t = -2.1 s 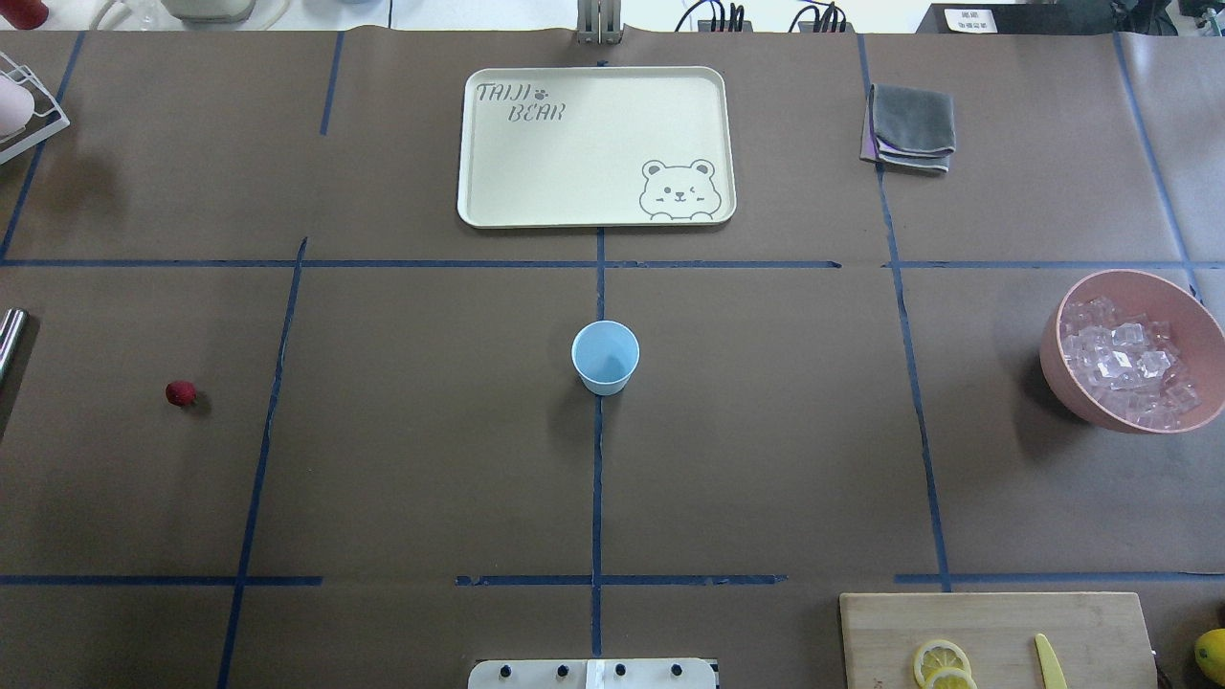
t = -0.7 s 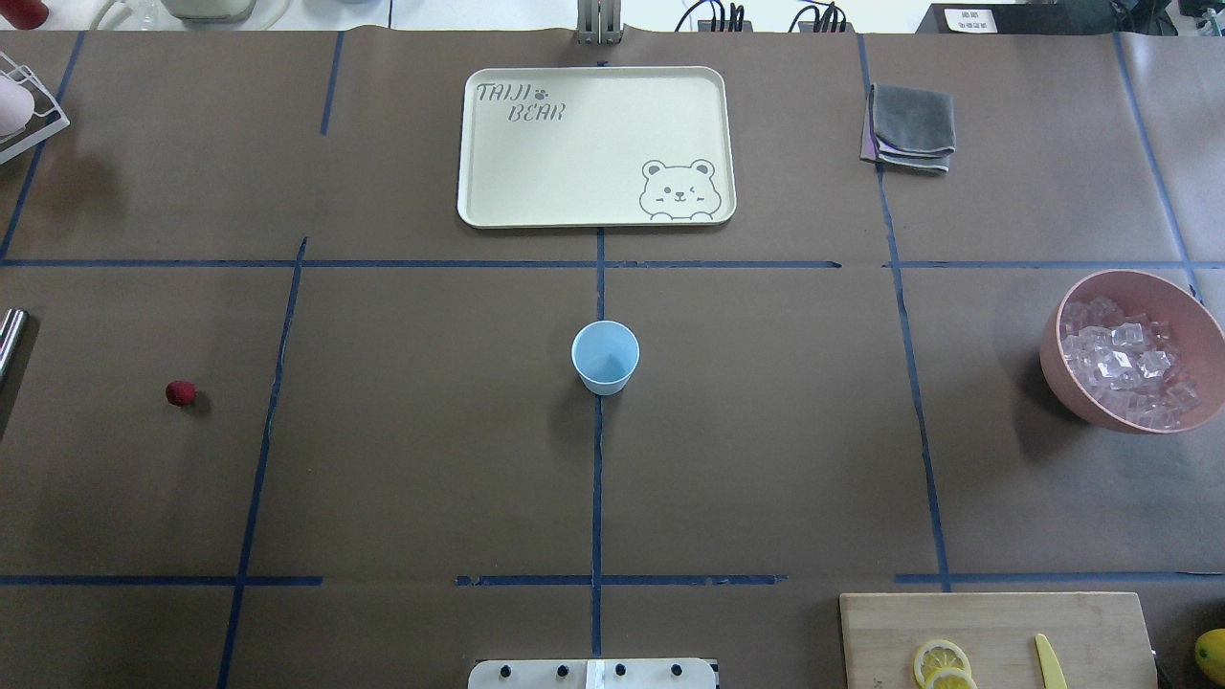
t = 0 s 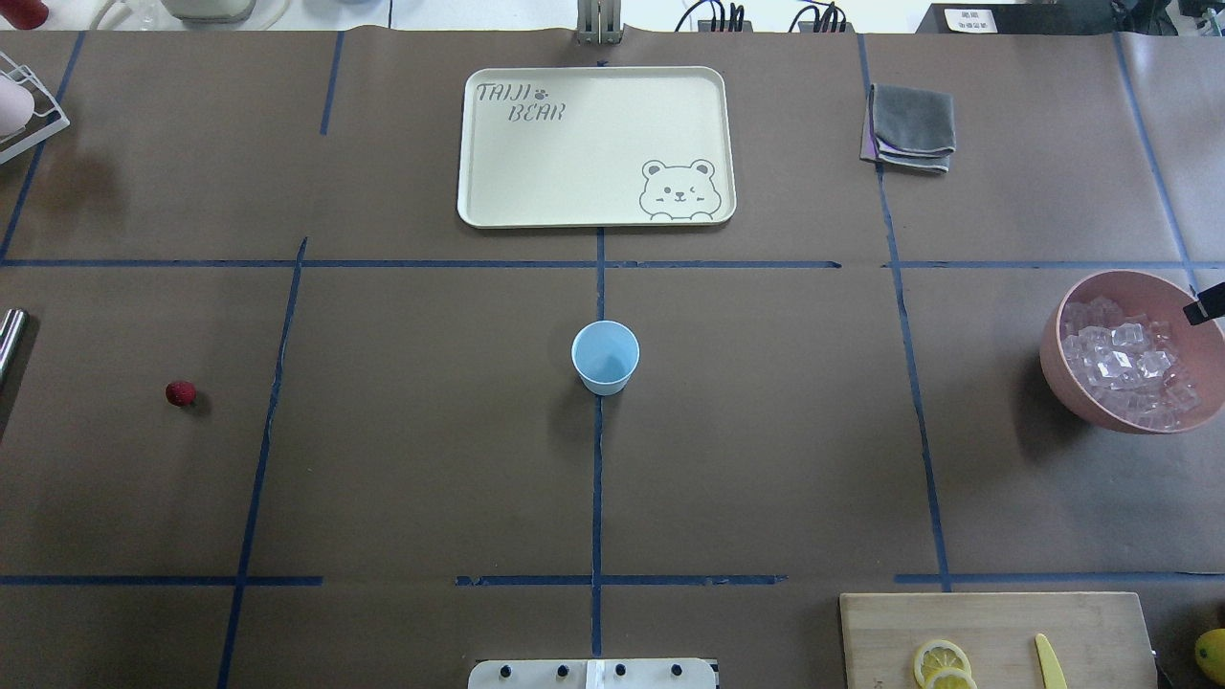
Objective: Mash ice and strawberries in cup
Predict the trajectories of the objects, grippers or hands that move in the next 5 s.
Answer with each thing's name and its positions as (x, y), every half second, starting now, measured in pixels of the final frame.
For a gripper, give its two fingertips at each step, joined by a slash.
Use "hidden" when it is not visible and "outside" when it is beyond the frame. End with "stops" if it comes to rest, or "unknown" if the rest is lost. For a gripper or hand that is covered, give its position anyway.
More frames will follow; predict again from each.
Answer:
clear ice cube: (1154, 364) (1154, 364) (1154, 364) (1154, 364) (1154, 364) (1154, 364) (1152, 366) (1158, 364) (1174, 329) (1109, 290) (886, 295)
robot's right gripper: (1191, 315)/outside (1167, 348)/(1207, 337) (1151, 363)/(1191, 350) (1139, 371)/(1178, 357) (1141, 373)/(1179, 360) (1145, 374)/(1176, 363) (1146, 374)/(1175, 364) (1150, 370)/(1167, 364) (1198, 350)/(1215, 344) (1141, 268)/(1160, 263) (872, 254)/(892, 253)

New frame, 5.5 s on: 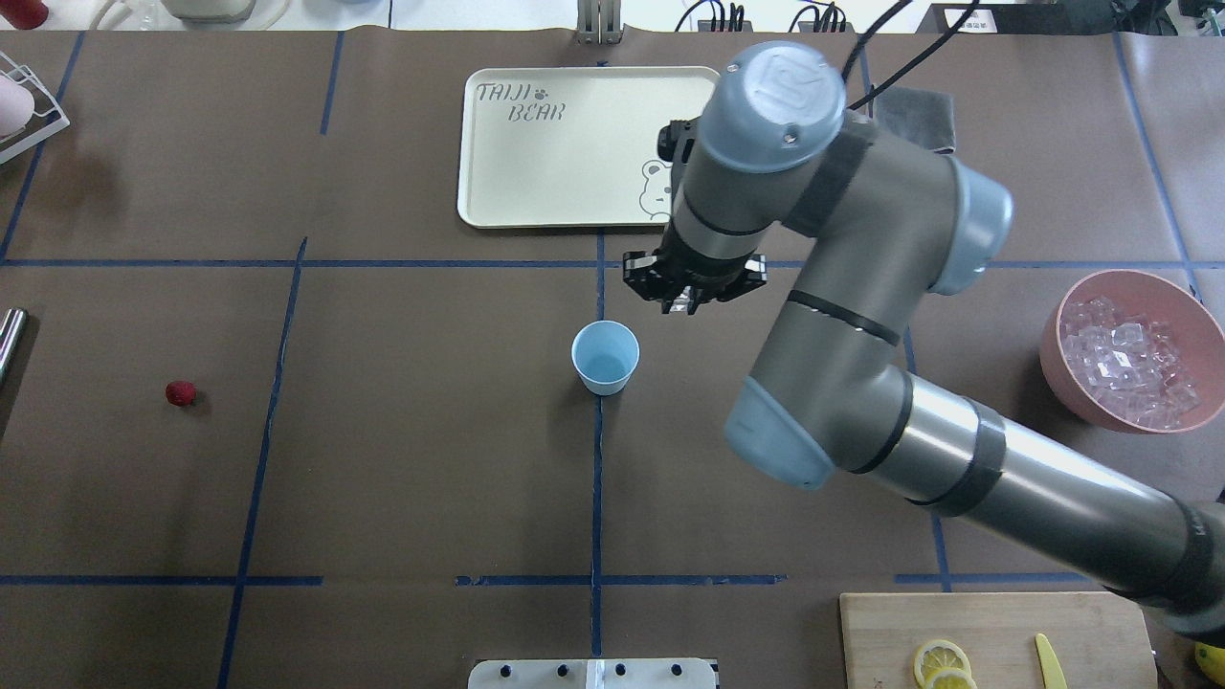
clear ice cube: (683, 299) (620, 331) (608, 345) (600, 362) stops
robot's right gripper: (673, 305)/(693, 305) (607, 334)/(626, 334) (600, 346)/(619, 346) (584, 344)/(631, 344) (582, 336)/(634, 336) (640, 278)/(723, 283) (842, 269)/(928, 274) (1046, 310)/(1124, 312) (1103, 341)/(1175, 342) (1100, 356)/(1170, 356) (1090, 368)/(1149, 367)

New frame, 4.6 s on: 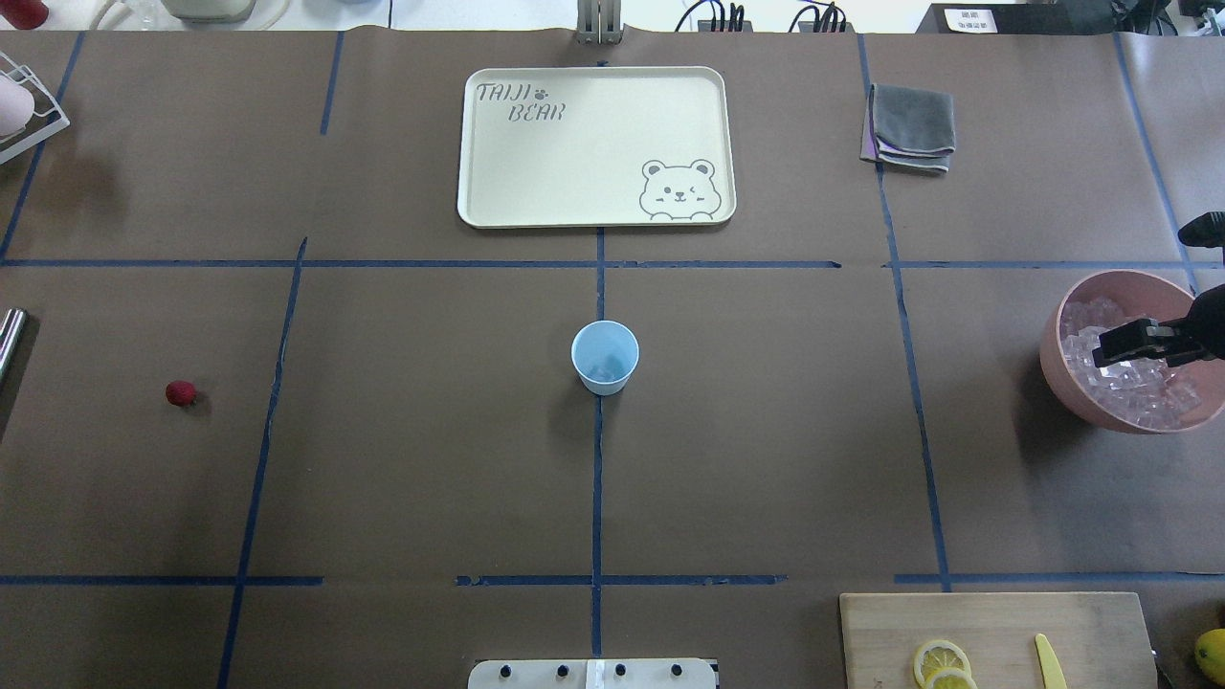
clear ice cube: (1110, 366) (1110, 366) (1110, 366) (1110, 366) (1108, 357) (1108, 332) (903, 278) (681, 310) (602, 329) (602, 343) (608, 353)
robot's right gripper: (1097, 359)/(1165, 359) (1091, 369)/(1145, 368) (1095, 370)/(1139, 369) (1093, 368)/(1133, 367) (1104, 365)/(1121, 364) (1098, 329)/(1116, 329) (891, 277)/(911, 275) (675, 311)/(695, 311) (585, 329)/(604, 329) (596, 343)/(615, 342) (597, 345)/(618, 345)

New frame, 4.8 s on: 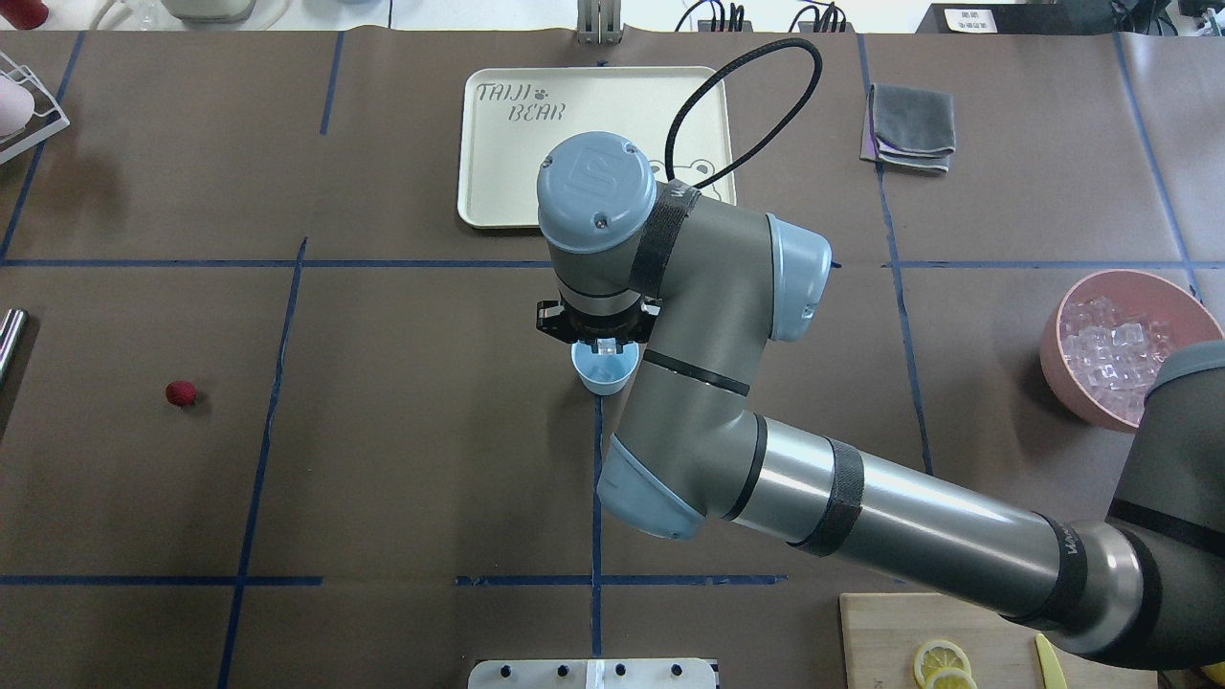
robot's right gripper: (598, 345)/(617, 345) (594, 346)/(623, 345) (586, 344)/(628, 344) (564, 338)/(643, 338) (646, 287)/(732, 291) (900, 238)/(992, 235) (1066, 269)/(1151, 259) (1127, 306)/(1206, 295) (1130, 330)/(1204, 324) (1109, 318)/(1176, 312) (1108, 324)/(1167, 318)

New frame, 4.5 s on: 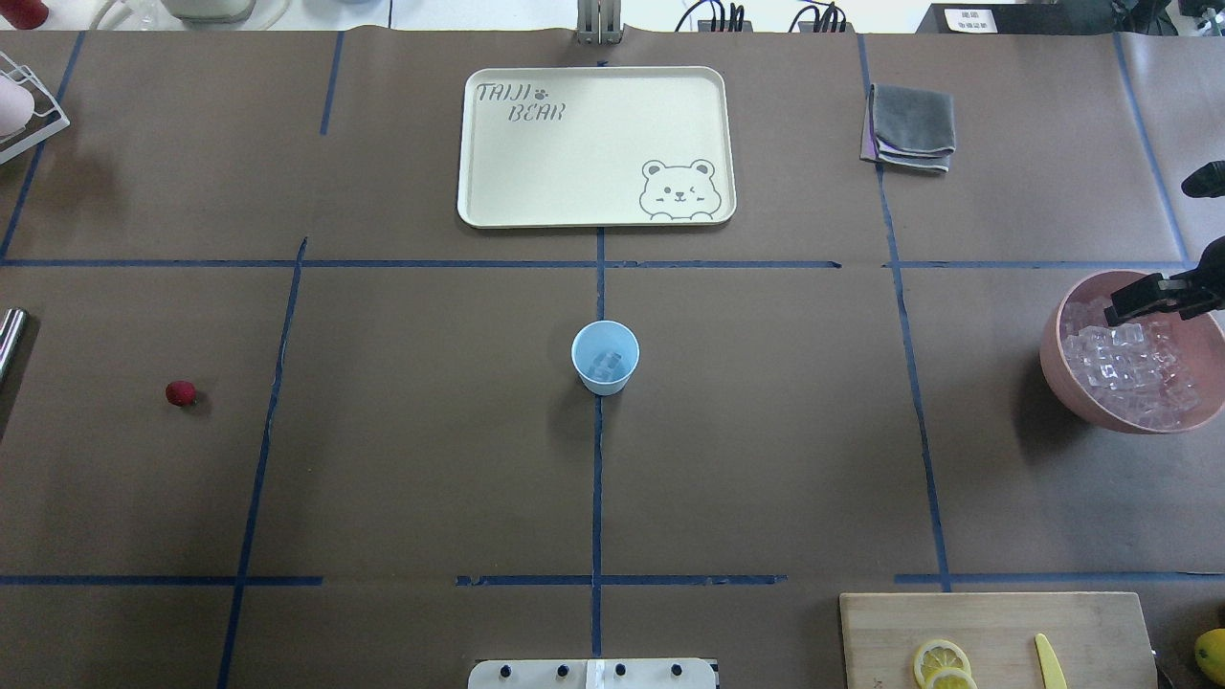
clear ice cube: (1127, 337) (1127, 337) (1127, 337) (1127, 337) (1122, 337) (1117, 313) (1001, 278) (789, 295) (645, 321) (605, 337) (602, 342)
robot's right gripper: (1110, 319)/(1178, 312) (1107, 323)/(1168, 317) (1105, 337)/(1156, 331) (1107, 340)/(1150, 336) (1119, 340)/(1137, 338) (1126, 325)/(1143, 323) (1010, 274)/(1030, 271) (771, 297)/(791, 297) (627, 327)/(646, 327) (596, 340)/(615, 340) (594, 345)/(613, 346)

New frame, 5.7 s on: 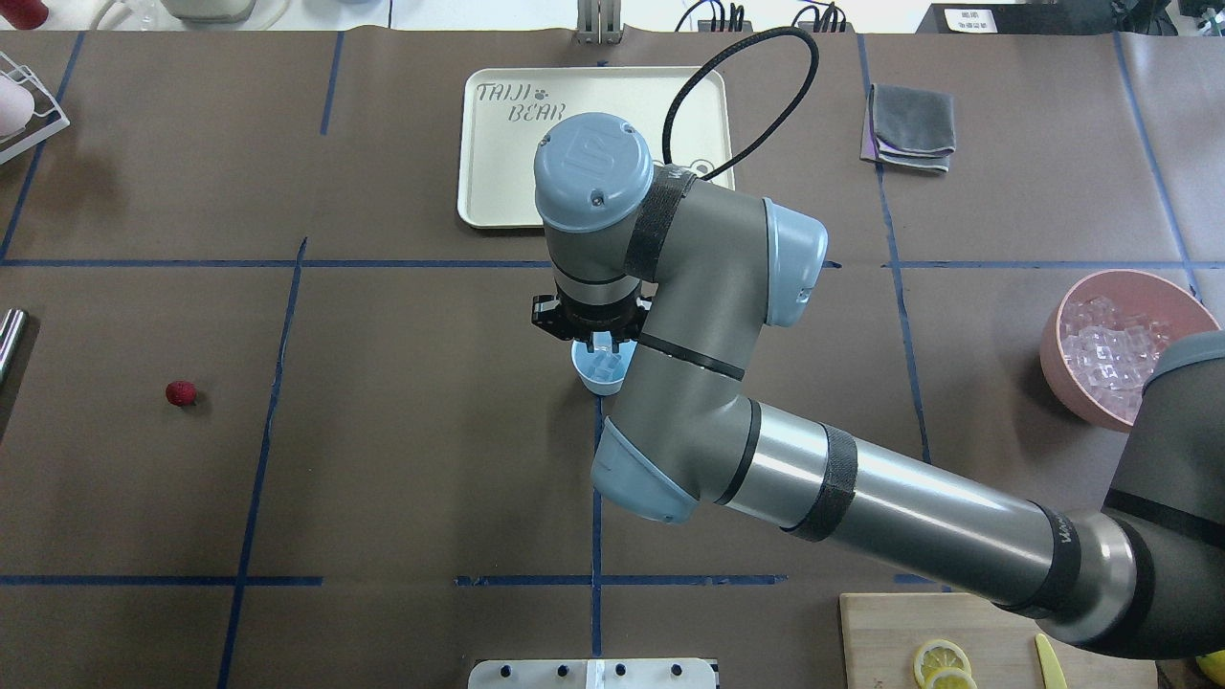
robot's left gripper: outside outside outside outside outside outside/(74, 330) (107, 366)/(179, 365) (146, 387)/(215, 386) (153, 389)/(219, 388) (158, 392)/(205, 391) (174, 390)/(199, 389)
robot's right gripper: (593, 344)/(614, 345) (582, 343)/(624, 343) (568, 339)/(638, 340) (562, 327)/(642, 328) (614, 242)/(696, 247) (839, 167)/(920, 160) (1071, 178)/(1148, 164) (1161, 199)/outside stops

